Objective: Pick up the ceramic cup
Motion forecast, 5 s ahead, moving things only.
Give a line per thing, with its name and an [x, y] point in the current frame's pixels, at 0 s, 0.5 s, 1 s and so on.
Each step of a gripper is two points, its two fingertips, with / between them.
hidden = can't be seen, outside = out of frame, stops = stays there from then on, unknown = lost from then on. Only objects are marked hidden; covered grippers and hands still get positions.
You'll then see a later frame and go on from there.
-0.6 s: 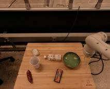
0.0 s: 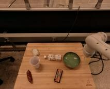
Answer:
robot's right gripper: [85, 64]/[82, 51] [85, 64]/[82, 51] [85, 64]/[82, 51] [81, 63]/[77, 50] [78, 62]/[73, 50] [75, 61]/[69, 49] [72, 61]/[65, 49] [69, 60]/[61, 50] [65, 59]/[56, 50] [62, 59]/[52, 51] [58, 58]/[47, 51]

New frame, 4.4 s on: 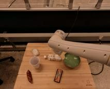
robot's right gripper: [62, 59]/[52, 50] [58, 58]/[48, 51] [55, 58]/[44, 51] [52, 58]/[41, 51] [51, 58]/[40, 52] [50, 58]/[39, 53] [50, 59]/[38, 54] [49, 59]/[37, 54] [48, 60]/[36, 56] [48, 61]/[37, 57] [48, 61]/[36, 58]

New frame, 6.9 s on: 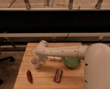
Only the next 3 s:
translucent white cup: [36, 62] [38, 62] [38, 61] [38, 60] [38, 59] [38, 59] [38, 58]
robot's right gripper: [44, 64]/[38, 63] [42, 64]/[41, 64] [42, 62]/[41, 62] [42, 61]/[41, 61] [42, 60]/[42, 60] [43, 60]/[42, 60] [43, 59]/[42, 59]

